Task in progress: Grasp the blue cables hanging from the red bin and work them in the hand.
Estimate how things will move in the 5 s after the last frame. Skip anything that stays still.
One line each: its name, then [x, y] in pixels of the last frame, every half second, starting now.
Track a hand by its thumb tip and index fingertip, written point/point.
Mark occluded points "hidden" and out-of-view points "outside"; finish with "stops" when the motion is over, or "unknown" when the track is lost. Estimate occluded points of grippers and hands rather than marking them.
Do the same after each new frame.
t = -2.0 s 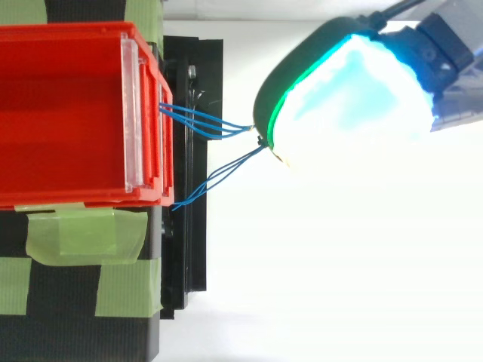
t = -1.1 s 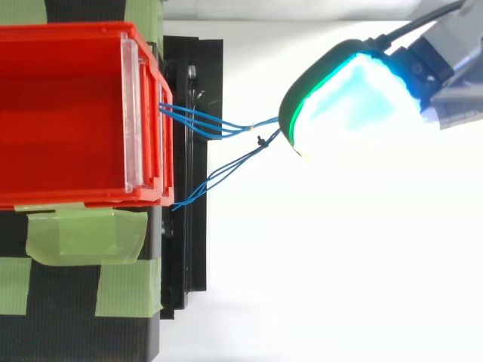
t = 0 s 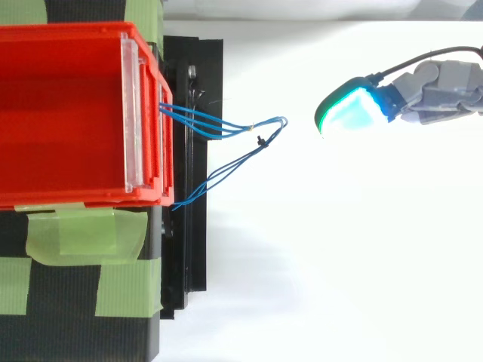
blue cable bundle: [229, 146] [229, 146] [229, 146] [229, 144] [227, 143] [225, 146] [224, 147] [226, 151] [229, 144] [229, 147] [224, 160]
robot hand: [481, 217]/[329, 134] [478, 187]/[312, 124] [447, 175]/[299, 124] [401, 189]/[278, 134] [386, 191]/[261, 144] [390, 176]/[262, 137] [398, 157]/[275, 125] [381, 146]/[265, 119] [358, 137]/[247, 110] [345, 135]/[229, 97] [272, 175]/[178, 135]

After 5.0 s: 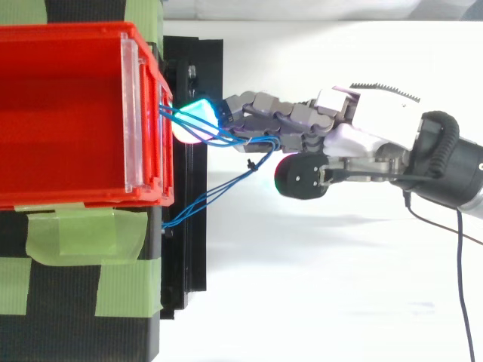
blue cable bundle: [224, 160] [227, 169] [229, 177] [235, 182] [244, 183] [253, 184] [257, 185] [257, 186] stops
robot hand: [272, 175]/[178, 135] [269, 197]/[187, 158] [267, 220]/[195, 180] [264, 234]/[197, 193] [261, 243]/[195, 200] [257, 251]/[193, 206] [256, 257]/[197, 216] [257, 260]/[206, 227] [258, 263]/[215, 238] [257, 263]/[216, 242] [256, 263]/[216, 244]

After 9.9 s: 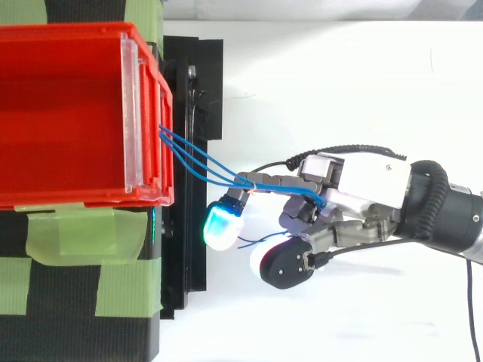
blue cable bundle: [255, 189] [255, 189] [255, 189] [255, 189] [255, 189] [255, 189] [256, 197] [257, 205] [271, 184] [283, 164] [294, 147]
robot hand: [255, 263]/[217, 244] [255, 263]/[217, 244] [255, 263]/[217, 244] [255, 263]/[218, 245] [255, 263]/[223, 250] [255, 264]/[224, 251] [251, 263]/[224, 254] [246, 262]/[224, 257] [265, 212]/[235, 220] [286, 173]/[248, 186] [311, 148]/[267, 155]

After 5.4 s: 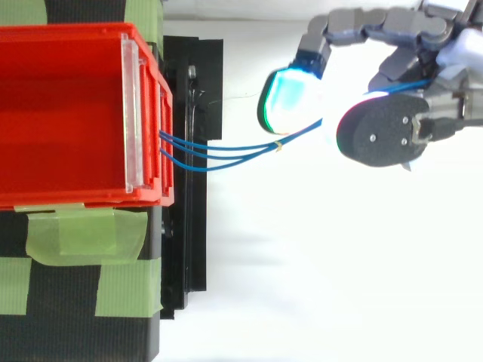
blue cable bundle: [302, 133] [296, 159] [291, 185] [301, 171] [293, 167] [285, 179] [296, 184] [291, 202] [289, 189] [288, 179] [287, 170]
robot hand: [331, 129]/[282, 130] [318, 190]/[275, 172] [306, 252]/[269, 213] [290, 230]/[264, 188] [257, 218]/[243, 178] [236, 224]/[237, 204] [248, 226]/[251, 212] [246, 268]/[245, 232] [241, 244]/[244, 220] [239, 228]/[246, 209] [239, 218]/[247, 200]

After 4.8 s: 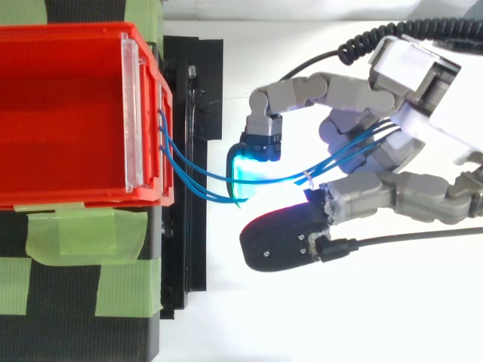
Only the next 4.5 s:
blue cable bundle: [288, 174] [286, 163] [284, 152] [283, 146] [283, 149] [283, 165] [283, 197] [285, 206] [285, 209] [285, 212]
robot hand: [241, 225]/[249, 206] [236, 207]/[243, 191] [230, 188]/[237, 176] [227, 177]/[233, 165] [228, 180]/[233, 163] [228, 197]/[235, 181] [227, 233]/[230, 218] [228, 241]/[232, 228] [227, 245]/[231, 232] [226, 249]/[230, 235]

